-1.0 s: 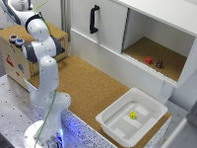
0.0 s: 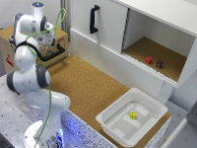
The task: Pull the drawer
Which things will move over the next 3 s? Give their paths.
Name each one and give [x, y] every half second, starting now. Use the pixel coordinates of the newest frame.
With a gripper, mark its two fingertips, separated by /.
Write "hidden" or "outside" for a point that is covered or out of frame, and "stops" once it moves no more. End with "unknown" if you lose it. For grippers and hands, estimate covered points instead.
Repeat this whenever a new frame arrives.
gripper: [47, 43]/[36, 41] [52, 52]/[41, 48] [53, 52]/[43, 48] [56, 54]/[46, 49] [61, 51]/[52, 45] [60, 52]/[52, 46] [61, 54]/[54, 48]

